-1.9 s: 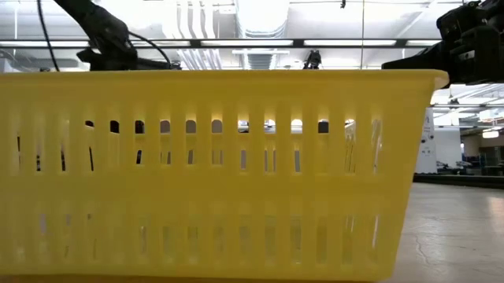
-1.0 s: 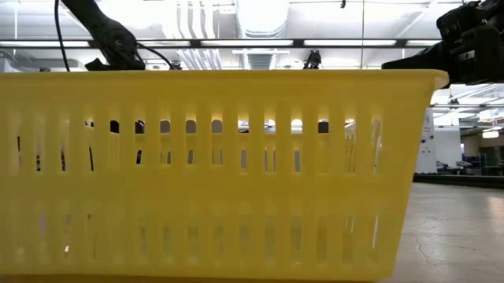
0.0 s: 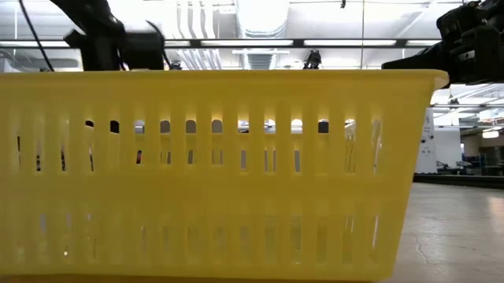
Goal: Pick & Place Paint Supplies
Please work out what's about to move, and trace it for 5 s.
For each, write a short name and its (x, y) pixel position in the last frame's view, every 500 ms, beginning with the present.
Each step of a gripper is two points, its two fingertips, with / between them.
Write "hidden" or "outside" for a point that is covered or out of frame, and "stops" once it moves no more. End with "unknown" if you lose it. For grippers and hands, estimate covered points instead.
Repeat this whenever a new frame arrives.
red-handled scissors: (117, 173) (109, 141) (102, 90) (106, 35) (93, 12) (90, 5) (121, 12) (178, 21) (200, 155) (223, 178) (220, 240)
left gripper: (126, 172)/(136, 170) (124, 141)/(136, 138) (132, 97)/(145, 92) (148, 49)/(161, 41) (149, 33)/(175, 21) (167, 30)/(185, 15) (196, 29)/(214, 9) (237, 26)/(260, 14) (248, 130)/(271, 137) (247, 136)/(272, 156) (234, 132)/(263, 150)

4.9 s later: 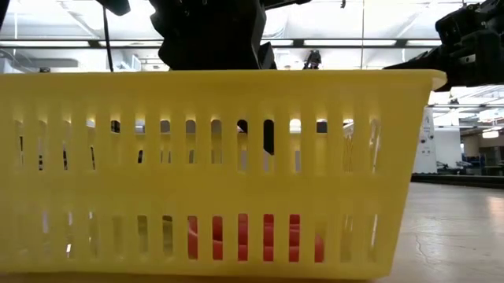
left gripper: (241, 137)/(272, 156) (206, 114)/(230, 125) (160, 103)/(183, 106) (105, 134)/(135, 133) (76, 159)/(108, 157) (66, 174)/(98, 171) (64, 182)/(97, 181) (63, 190)/(95, 188) (65, 192)/(92, 191) (67, 195)/(88, 193) (69, 197)/(86, 194)

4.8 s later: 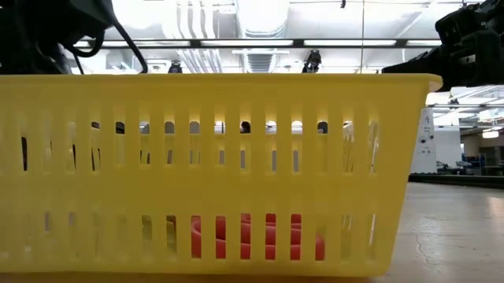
pink-handled scissors: hidden hidden hidden hidden hidden hidden (173, 20) (186, 33) (190, 77) (192, 139) (207, 170)
left gripper: (68, 197)/(87, 194) (71, 197)/(84, 194) (74, 194)/(84, 192) (80, 181)/(91, 178) (96, 151)/(108, 147) (109, 91)/(127, 79) (105, 51)/(129, 31) (114, 54)/(137, 37) (120, 87)/(143, 74) (120, 141)/(144, 138) (120, 149)/(146, 157)

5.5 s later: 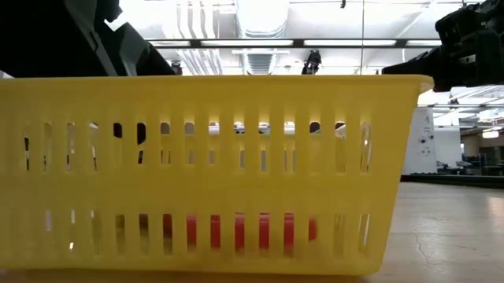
left gripper: (120, 147)/(151, 155) (105, 103)/(148, 108) (83, 60)/(137, 60) (65, 122)/(112, 122) (54, 165)/(97, 164) (45, 183)/(89, 181) (38, 186)/(82, 185) (33, 185)/(78, 184) (21, 186)/(68, 184) (14, 197)/(58, 195) (15, 201)/(50, 199)

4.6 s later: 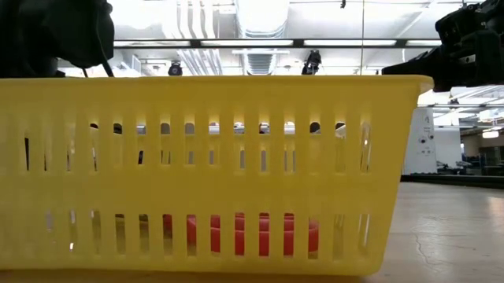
yellow plastic basket: (202, 172) (202, 172) (202, 172) (202, 172) (202, 172) (202, 172) (202, 172) (202, 172) (202, 172) (198, 171) (192, 171)
red-handled scissors: (217, 235) (217, 235) (217, 235) (217, 235) (217, 235) (217, 235) (217, 235) (217, 235) (217, 235) (226, 225) (230, 219)
pink-handled scissors: (220, 223) (220, 223) (220, 223) (220, 223) (220, 223) (220, 223) (220, 223) (220, 223) (220, 223) (201, 218) (186, 214)
green-handled scissors: hidden hidden hidden hidden hidden (31, 9) hidden (83, 2) (161, 53) (212, 133) (211, 164)
left gripper: (13, 200)/(57, 197) (16, 201)/(49, 199) (20, 203)/(41, 201) (24, 191)/(38, 189) (42, 115)/(56, 112) (61, 39)/(75, 35) outside outside (201, 61)/(250, 45) (221, 121)/(254, 109) (236, 162)/(258, 152)

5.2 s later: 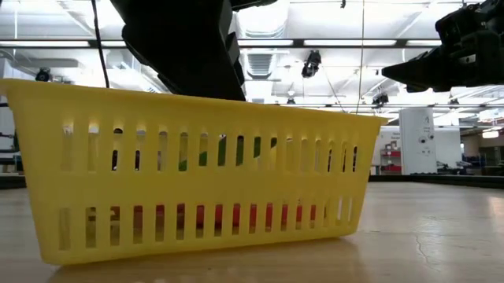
left gripper: (236, 162)/(258, 153) (216, 152)/(268, 149) (169, 59)/(228, 67) (112, 90)/(159, 95) (56, 122)/(91, 123) (0, 153)/(22, 152) outside outside outside outside outside

